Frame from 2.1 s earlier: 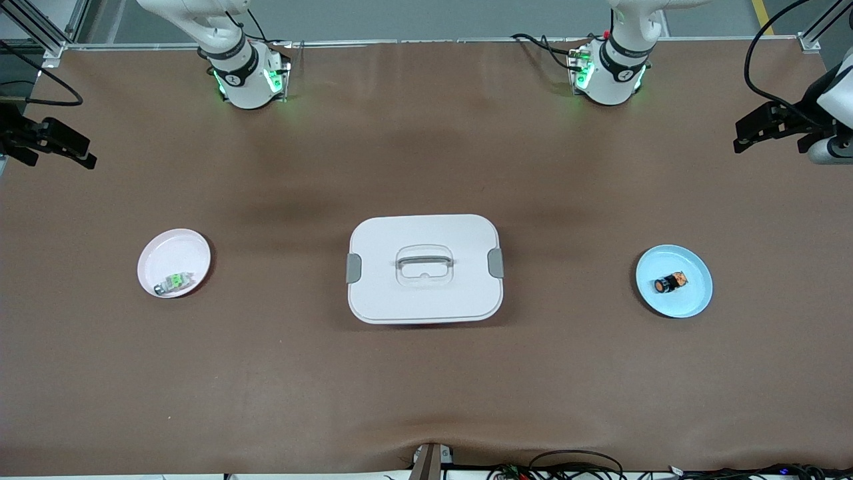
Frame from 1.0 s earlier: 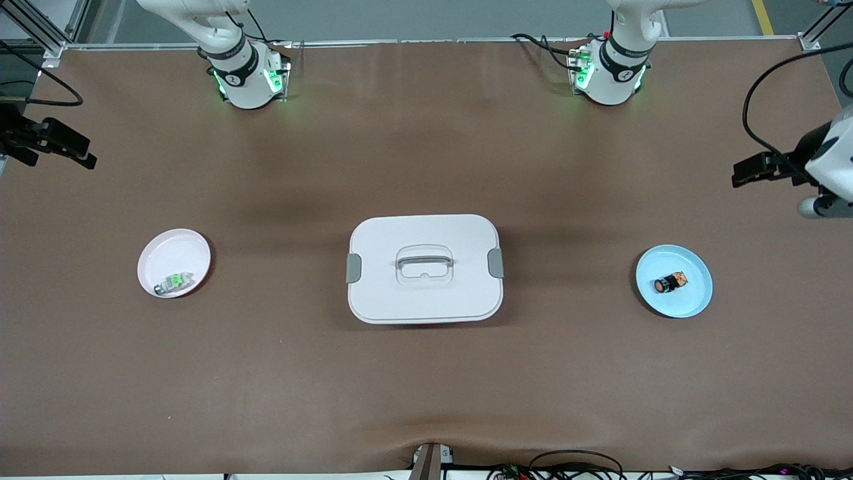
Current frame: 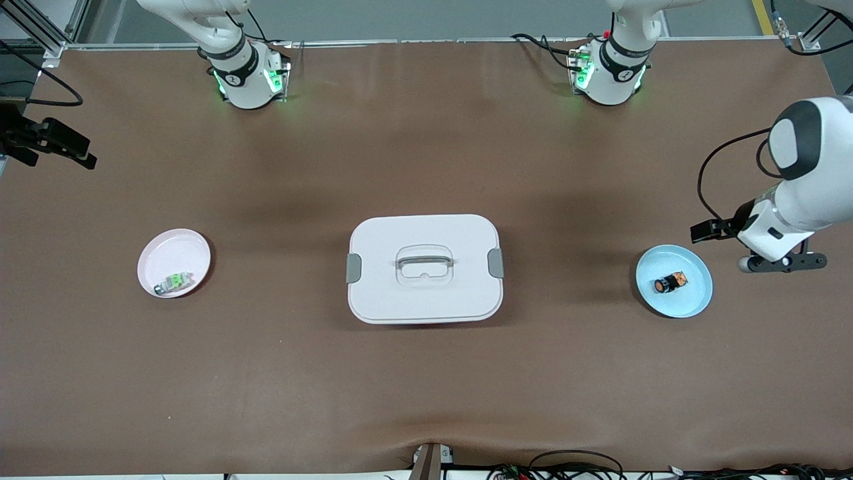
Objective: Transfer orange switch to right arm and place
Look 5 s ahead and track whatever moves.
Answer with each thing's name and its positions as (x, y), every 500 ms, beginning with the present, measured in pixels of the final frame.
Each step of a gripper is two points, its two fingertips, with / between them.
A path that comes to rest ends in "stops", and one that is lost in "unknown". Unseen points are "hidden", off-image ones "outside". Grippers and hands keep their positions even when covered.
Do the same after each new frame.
orange and black switch: (670, 281) (670, 281) (670, 281) (670, 281) (670, 281) (670, 281) (671, 282) (673, 283) (670, 281) (664, 276) (607, 266)
robot's left gripper: (695, 239)/(737, 236) (679, 260)/(718, 258) (667, 270)/(705, 268) (663, 278)/(699, 274) (657, 281)/(691, 275) (659, 283)/(691, 276) (658, 285)/(690, 277) (661, 286)/(685, 280) (675, 293)/(700, 285) (658, 281)/(683, 269) (600, 276)/(620, 256)
robot's right gripper: (38, 161)/(92, 164) (38, 161)/(92, 164) (38, 161)/(92, 164) (36, 161)/(90, 164) (23, 160)/(77, 164) (42, 167)/(95, 170) (60, 169)/(115, 168) (108, 154)/(161, 156) (182, 131)/(230, 137) (246, 118)/(291, 126) (297, 119)/(337, 126)

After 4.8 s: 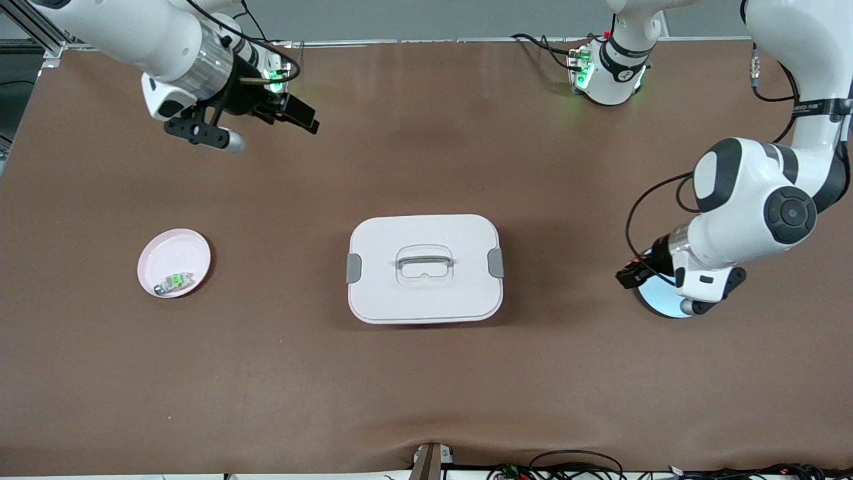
orange and black switch: (629, 272) (568, 252) (517, 224) (466, 196) (444, 179) (434, 167) (425, 159) (425, 159) (425, 160) (422, 165) (419, 170)
robot's left gripper: (622, 279)/(644, 262) (556, 268)/(572, 243) (494, 249)/(507, 221) (448, 215)/(463, 187) (429, 192)/(446, 163) (422, 184)/(439, 155) (417, 179)/(434, 151) (417, 179)/(434, 150) (417, 179)/(435, 150) (417, 180)/(436, 149) (420, 189)/(443, 150)
robot's right gripper: (276, 119)/(316, 128) (343, 119)/(381, 125) (385, 116)/(418, 120) (407, 139)/(438, 143) (414, 151)/(443, 159) (420, 157)/(447, 166) (420, 160)/(448, 167) (423, 161)/(448, 167) (432, 165)/(444, 168) stops

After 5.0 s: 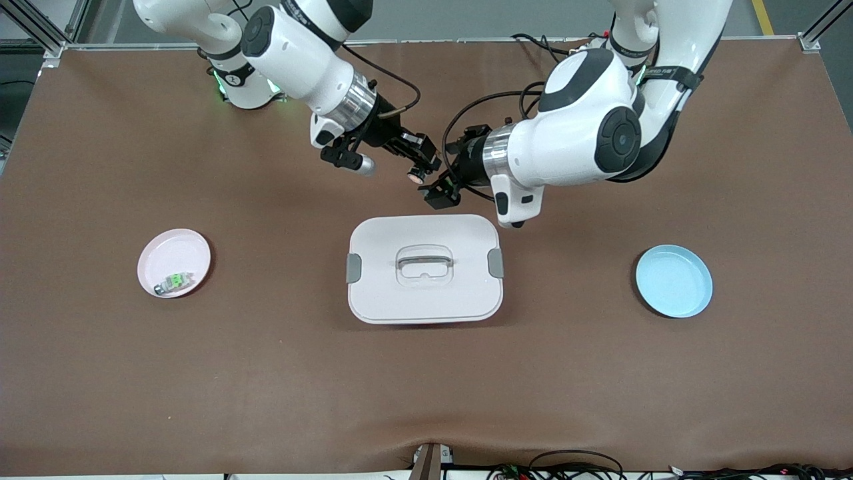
orange and black switch: (418, 171) (359, 177) (293, 185) (208, 202) (136, 224) (113, 240) (132, 241) (143, 238) (156, 240) (164, 242) (171, 242)
robot's left gripper: (422, 190)/(445, 150) (504, 231)/(525, 190) (591, 249)/(619, 213) (659, 266)/(696, 236) (723, 243)/(773, 224) (737, 214)/(796, 202) (732, 174)/(792, 170) (716, 160)/(773, 158) stops
robot's right gripper: (426, 164)/(438, 166) (362, 163)/(378, 162) (284, 180)/(301, 173) (193, 204)/(208, 191) (116, 235)/(129, 220) (100, 251)/(111, 237) (123, 252)/(132, 238) (135, 245)/(142, 232) (147, 250)/(153, 238) (159, 252)/(165, 240) (166, 252)/(171, 240)

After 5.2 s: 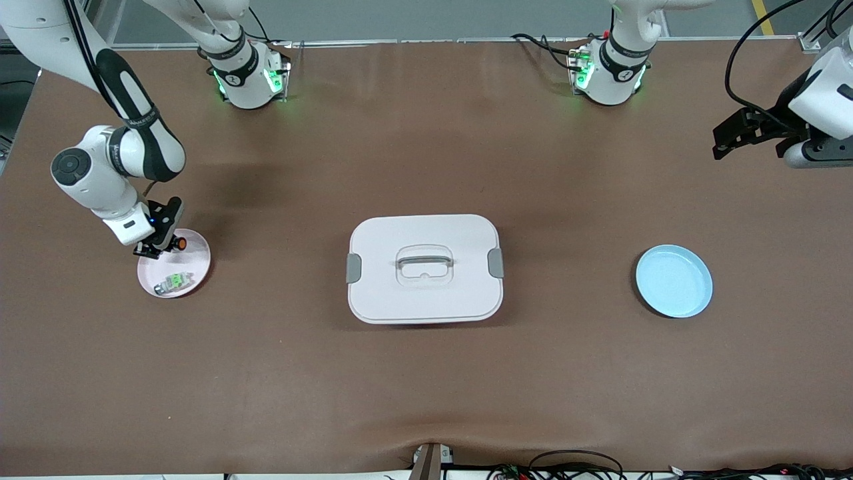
robot's right gripper: (165, 251)/(171, 239) (165, 250)/(171, 237) (159, 258)/(173, 228) (151, 261)/(166, 231) (137, 262)/(161, 234) (131, 258)/(168, 242) (129, 255)/(168, 252) (116, 260)/(155, 263) (97, 236)/(141, 238) (59, 211)/(110, 214) (47, 202)/(100, 204)

